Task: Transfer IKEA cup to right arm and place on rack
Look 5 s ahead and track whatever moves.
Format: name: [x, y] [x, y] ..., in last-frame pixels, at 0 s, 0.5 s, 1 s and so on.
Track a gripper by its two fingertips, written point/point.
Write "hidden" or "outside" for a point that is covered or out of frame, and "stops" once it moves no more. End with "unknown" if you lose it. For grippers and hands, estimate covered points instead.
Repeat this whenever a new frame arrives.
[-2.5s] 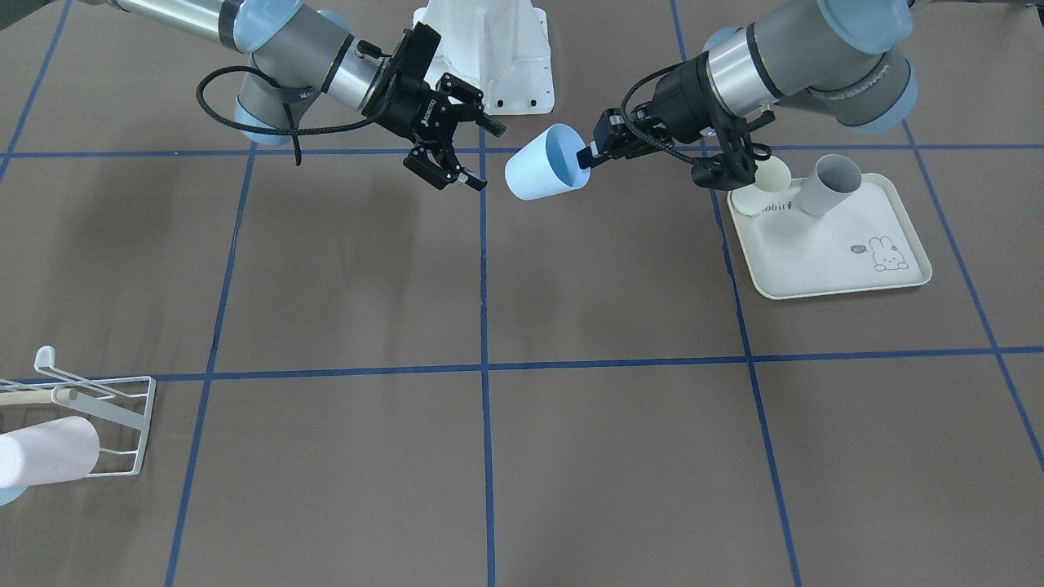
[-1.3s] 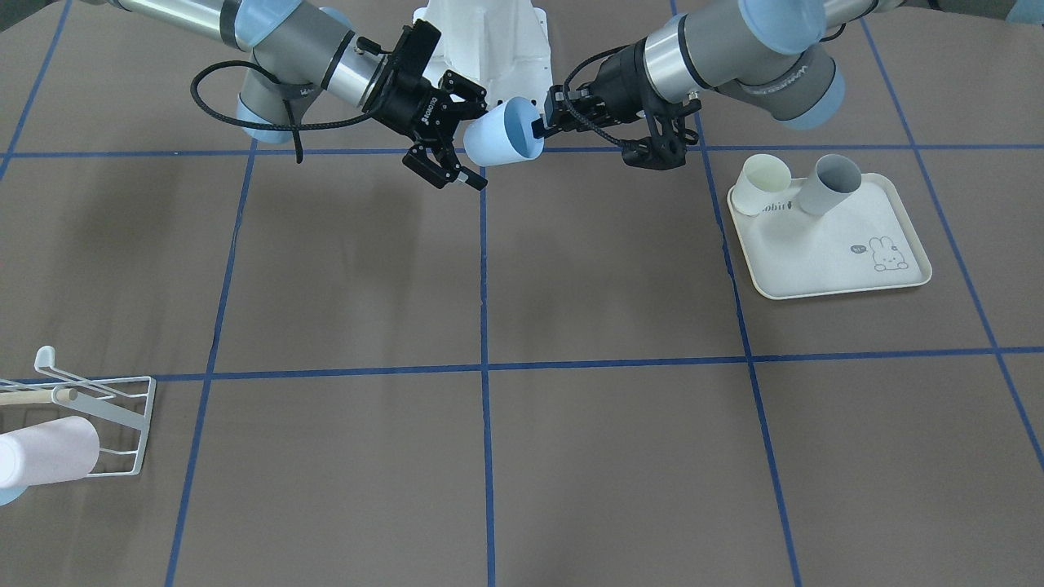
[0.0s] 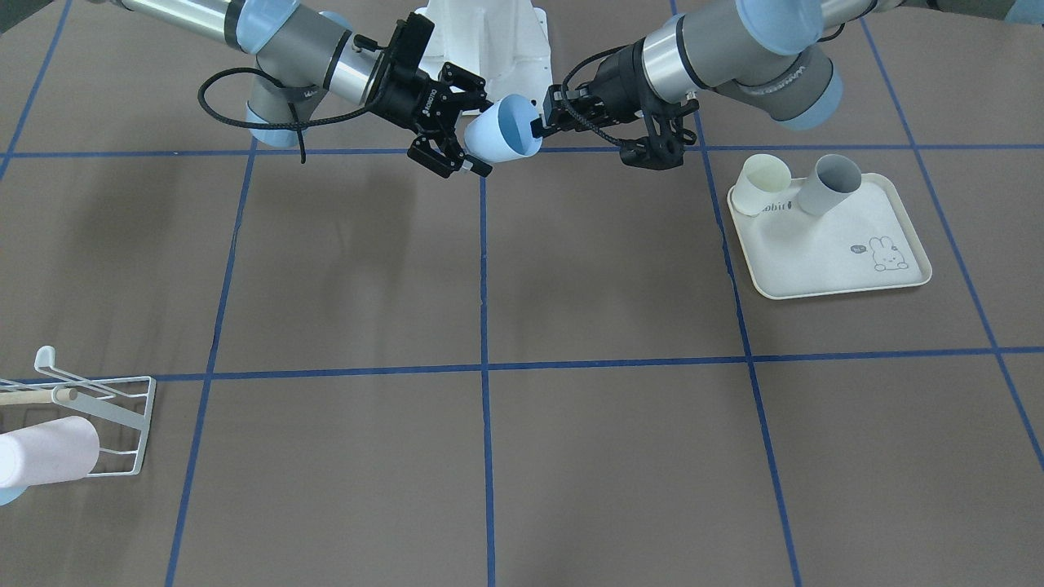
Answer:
light blue cup: [502, 130] [504, 129] [504, 129] [491, 142] [424, 195] [332, 238] [195, 260] [62, 282] hidden hidden hidden
robot's left gripper: [537, 132]/[536, 131] [537, 132]/[537, 132] [543, 132]/[531, 129] [579, 140]/[538, 131] [619, 171]/[572, 161] [703, 200]/[644, 187] [775, 205]/[713, 192] stops
robot's right gripper: [506, 121]/[490, 170] [507, 122]/[493, 166] [509, 127]/[497, 163] [496, 140]/[483, 176] [440, 203]/[420, 236] [345, 239]/[324, 268] [188, 260]/[179, 288] [3, 279]/[21, 305] outside outside outside

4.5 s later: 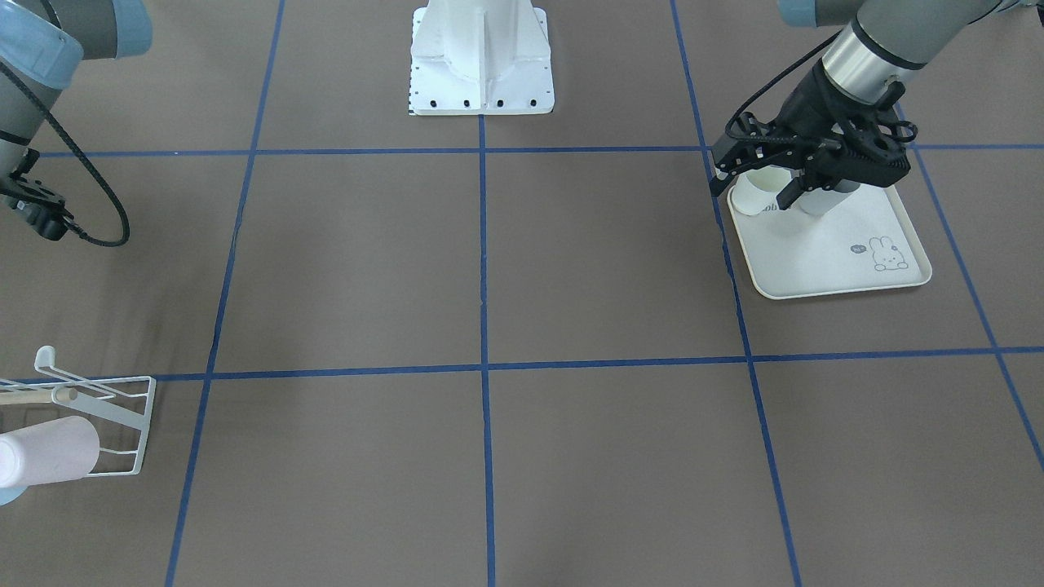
light blue cup: hidden hidden [0, 342] [0, 348] [0, 357] [0, 366] [7, 376] [16, 385] [16, 381] stops
robot's left gripper: [777, 205]/[716, 192] [777, 204]/[715, 192] [777, 204]/[715, 192] [777, 204]/[715, 192] [777, 205]/[716, 193] [776, 205]/[715, 193] [776, 205]/[715, 192] [777, 205]/[715, 192] [824, 207]/[761, 190] [885, 207]/[820, 192] [911, 195]/[850, 182]
robot's right gripper: outside outside outside outside outside outside outside outside outside/[25, 380] [130, 310]/[109, 344] [229, 277]/[178, 311]

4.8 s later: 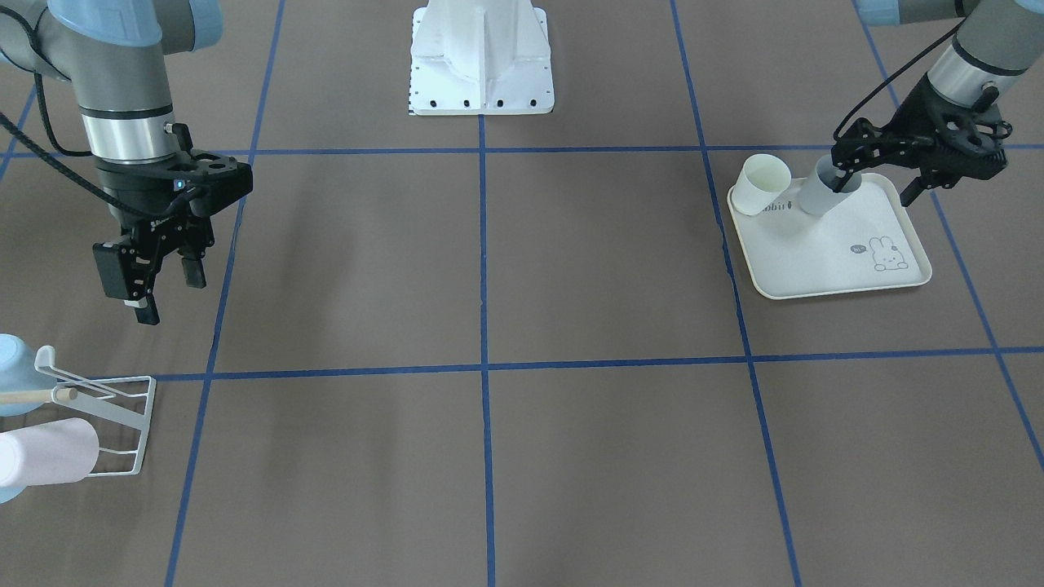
gray cup: [827, 184] [827, 184] [827, 184] [827, 184] [827, 184] [828, 182] [830, 180] [823, 166] [810, 143] [778, 131] [698, 144]
robot's left gripper: [901, 202]/[838, 188] [916, 191]/[857, 179] [901, 197]/[848, 184] [893, 189]/[851, 177] [855, 177]/[840, 172] [849, 176]/[840, 173] [849, 174]/[847, 174] [892, 164]/[890, 164] [894, 145]/[892, 145] [820, 106]/[819, 106] [759, 108]/[757, 107]
robot's right gripper: [196, 288]/[154, 322] [265, 269]/[206, 302] [300, 253]/[238, 290] [302, 252]/[241, 289] [301, 253]/[241, 290] [301, 254]/[241, 290] [305, 253]/[246, 289] [324, 250]/[267, 287] [353, 251]/[304, 291] [400, 226]/[358, 270] [454, 186]/[424, 234]

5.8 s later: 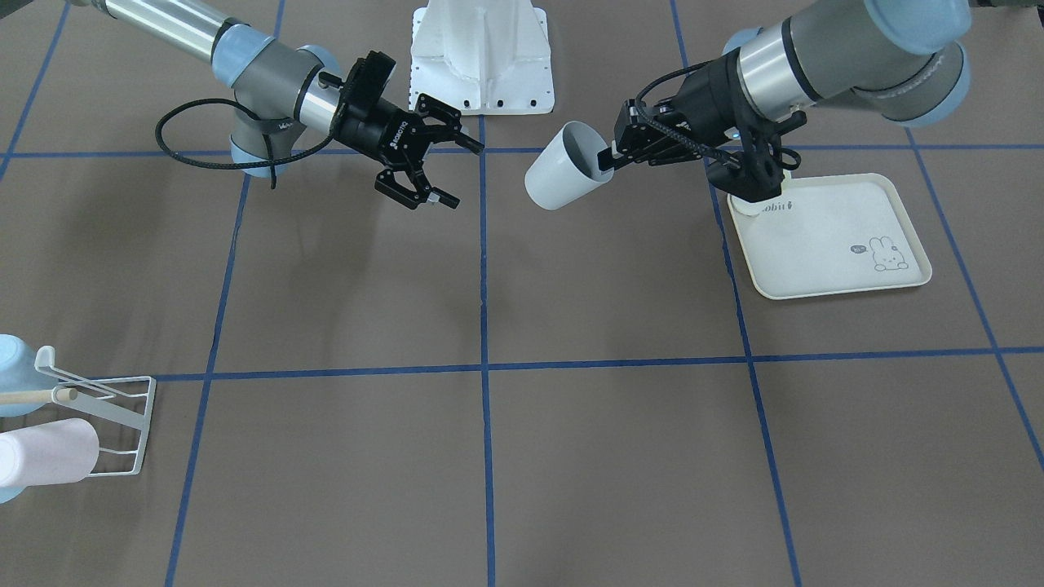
gray cup: [568, 166] [531, 156] [495, 147] [480, 145] [478, 148] [477, 151] [469, 166] [461, 180] [405, 209] [332, 243] [259, 276]
robot's left gripper: [603, 164]/[601, 163] [548, 141]/[547, 141] [523, 143]/[522, 142] [513, 151]/[512, 151] [511, 151]/[509, 151] [511, 151]/[509, 150] [512, 151]/[508, 149] [557, 172]/[512, 149] [619, 217]/[571, 201] [717, 251]/[659, 238] [895, 225]/[824, 209]
robot's right gripper: [481, 152]/[458, 202] [478, 148]/[456, 199] [480, 146]/[458, 197] [482, 146]/[460, 197] [482, 146]/[461, 196] [483, 152]/[467, 191] [483, 153]/[468, 190] [472, 170]/[455, 206] [423, 239]/[402, 270] [351, 255]/[332, 282] [245, 272]/[234, 299]

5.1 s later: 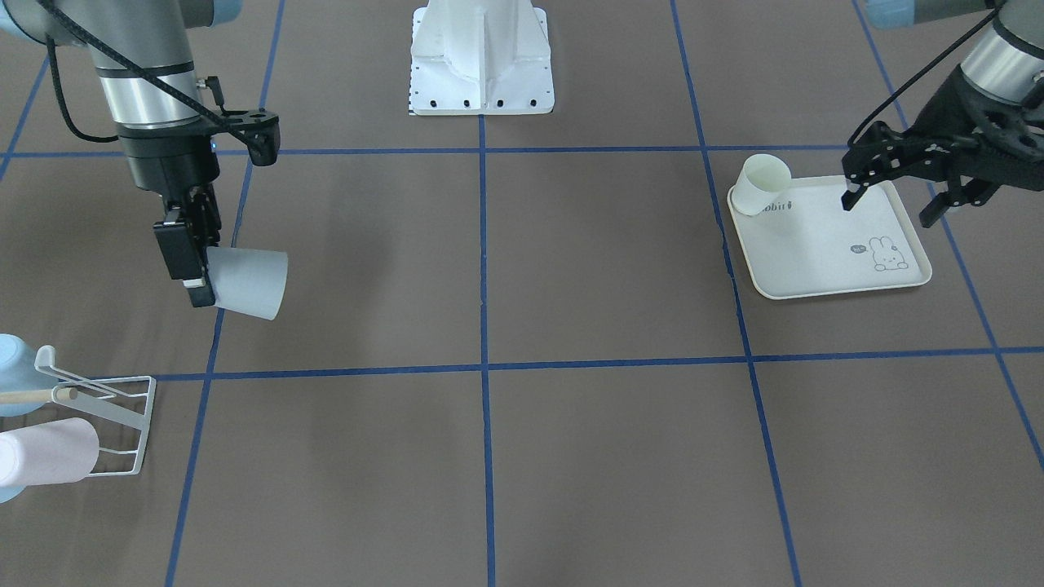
gray cup: [246, 282] [163, 290] [92, 296] [65, 301] [54, 314] [39, 349] [30, 360] [31, 356] [32, 351] [36, 349] [41, 349]
robot's left gripper: [916, 223]/[844, 206] [947, 217]/[873, 201] [945, 216]/[872, 200] [941, 216]/[869, 202] stops
robot's right gripper: [220, 276]/[212, 303] [97, 284]/[116, 308] [42, 285]/[74, 313] [12, 286]/[47, 316] [6, 302]/[42, 331] outside/[17, 365] outside/[7, 364] outside/[7, 349] outside/[9, 352] outside/[11, 356] outside/[18, 362]

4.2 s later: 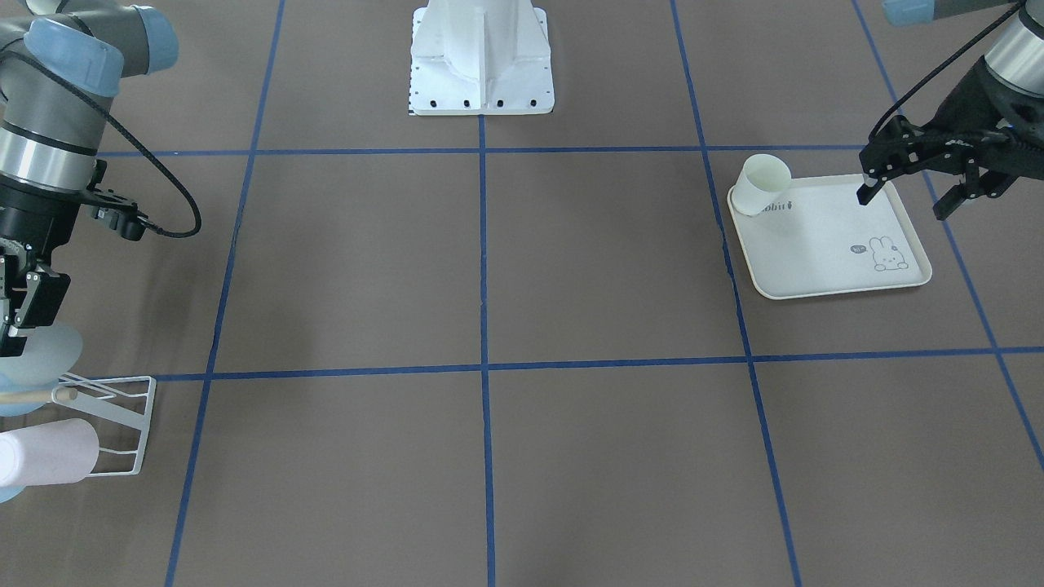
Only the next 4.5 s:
gray cup: [33, 349] [38, 349] [43, 349] [46, 352] [49, 354] [56, 355] [63, 357] stops
robot's left gripper: [934, 215]/[863, 200] [934, 215]/[863, 201] [934, 216]/[863, 202] [933, 217]/[862, 203] [933, 217]/[862, 204] [933, 218]/[862, 204] [936, 219]/[865, 205] [937, 218]/[867, 205] [885, 201]/[825, 189] [838, 183]/[785, 175]
robot's right gripper: outside/[10, 354] outside/[12, 358] outside/[22, 363] outside/[25, 365] outside/[28, 369] outside/[32, 370] [44, 339]/[73, 369] [155, 309]/[136, 343] [241, 277]/[187, 315] [270, 265]/[212, 302]

